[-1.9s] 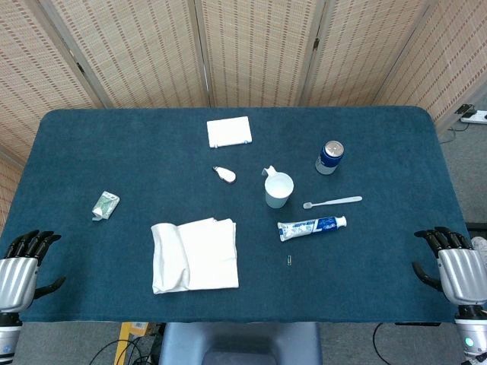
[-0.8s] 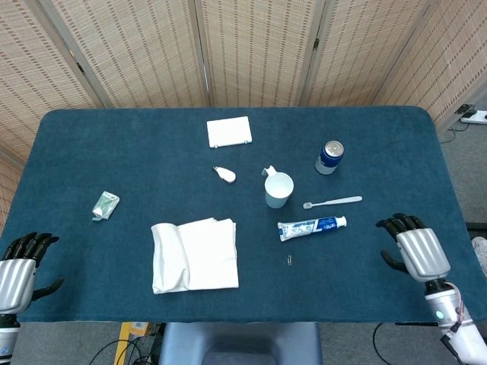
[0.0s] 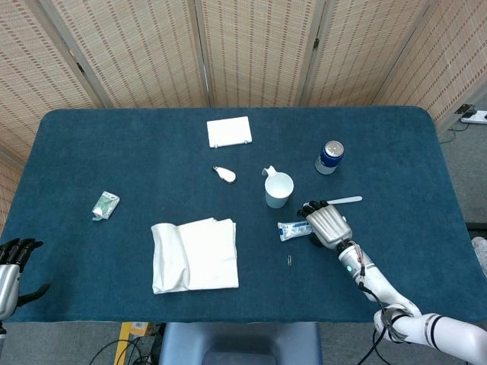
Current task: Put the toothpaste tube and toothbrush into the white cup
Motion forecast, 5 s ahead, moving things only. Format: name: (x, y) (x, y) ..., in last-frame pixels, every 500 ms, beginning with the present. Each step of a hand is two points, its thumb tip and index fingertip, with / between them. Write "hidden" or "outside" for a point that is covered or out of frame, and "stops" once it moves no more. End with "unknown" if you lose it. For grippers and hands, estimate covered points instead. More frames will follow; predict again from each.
blue and white toothpaste tube: (312, 227) (312, 227) (313, 229) (309, 229) (304, 202) (284, 168) (271, 161) (271, 169) (274, 178) (276, 182) (277, 184)
left hand: (49, 284)/(43, 243) (47, 285)/(40, 244) (45, 287)/(38, 247) (44, 288)/(37, 249) (50, 286)/(43, 246) (46, 289)/(39, 249) (44, 293)/(37, 253) (47, 295)/(41, 256) (50, 296)/(44, 256) (53, 296)/(48, 255) (56, 295)/(51, 254)
right hand: (310, 236)/(298, 213) (305, 233)/(293, 217) (302, 233)/(291, 217) (299, 233)/(290, 216) (296, 204)/(292, 186) (281, 169)/(282, 151) (270, 161)/(273, 143) (270, 170)/(273, 153) (274, 180)/(278, 163) (276, 186)/(280, 160) (290, 188)/(293, 154)

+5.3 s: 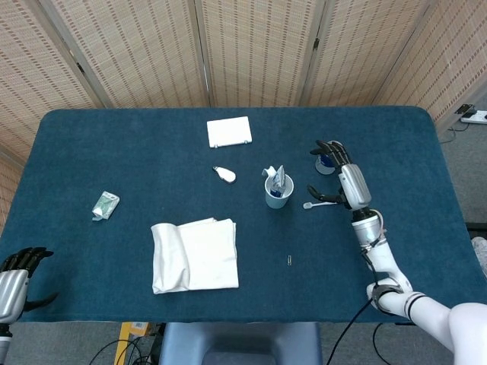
white toothbrush: (333, 202) (333, 202) (333, 202) (333, 202) (333, 202) (333, 203) (332, 199) (321, 187) (307, 173) (290, 165) (285, 167)
left hand: (58, 293)/(53, 252) (61, 292)/(57, 252) (61, 294)/(57, 254) (58, 296)/(54, 255) (55, 297)/(50, 257) (54, 298)/(49, 258) (54, 298)/(49, 258) (53, 297)/(48, 257) (52, 297)/(48, 255) (50, 298)/(44, 257) (50, 298)/(44, 257)
right hand: (308, 186)/(310, 152) (335, 202)/(329, 176) (345, 207)/(340, 191) (337, 206)/(333, 194) (330, 206)/(326, 197) (329, 207)/(327, 198) (327, 203)/(326, 194) (315, 189)/(316, 181) (301, 172)/(303, 165) (288, 165)/(292, 157) (285, 166)/(289, 158)

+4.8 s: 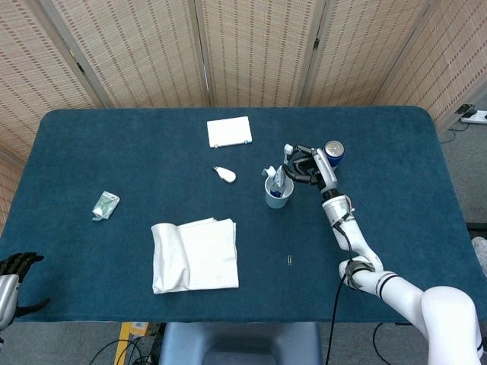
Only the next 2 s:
white toothbrush: (285, 167) (286, 169) (277, 177) (273, 179) (272, 179)
left hand: (49, 298)/(43, 257) (51, 297)/(46, 257) (52, 296)/(46, 255) (57, 287)/(51, 246) (71, 281)/(65, 240)
right hand: (284, 166)/(288, 158) (288, 167)/(290, 158) (298, 172)/(296, 158) (337, 194)/(333, 178) (396, 233)/(392, 214)

